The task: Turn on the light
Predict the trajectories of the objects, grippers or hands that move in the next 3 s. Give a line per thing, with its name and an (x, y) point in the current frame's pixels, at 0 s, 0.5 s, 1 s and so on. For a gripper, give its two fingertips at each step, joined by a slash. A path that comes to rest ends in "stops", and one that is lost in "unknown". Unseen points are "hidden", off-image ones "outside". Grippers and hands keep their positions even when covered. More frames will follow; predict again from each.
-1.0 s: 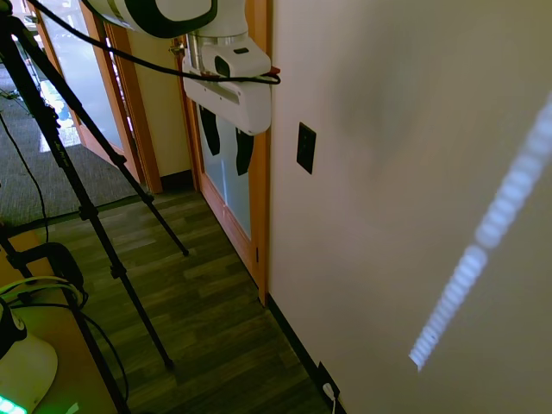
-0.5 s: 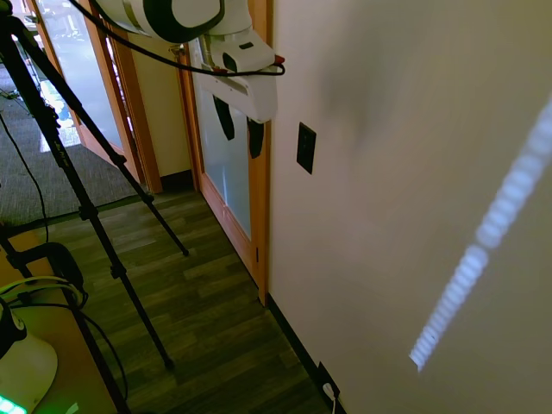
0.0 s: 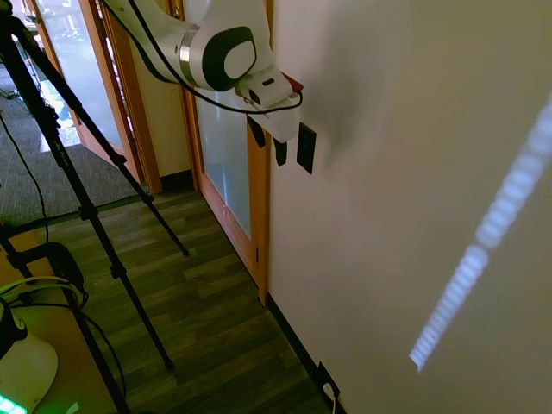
robot gripper: (262, 148)/(281, 166) (282, 150)/(299, 166) (294, 152)/(309, 165) (297, 154)/(306, 161) (301, 156)/(304, 159) (304, 154)/(306, 156) (305, 147)/(307, 149)

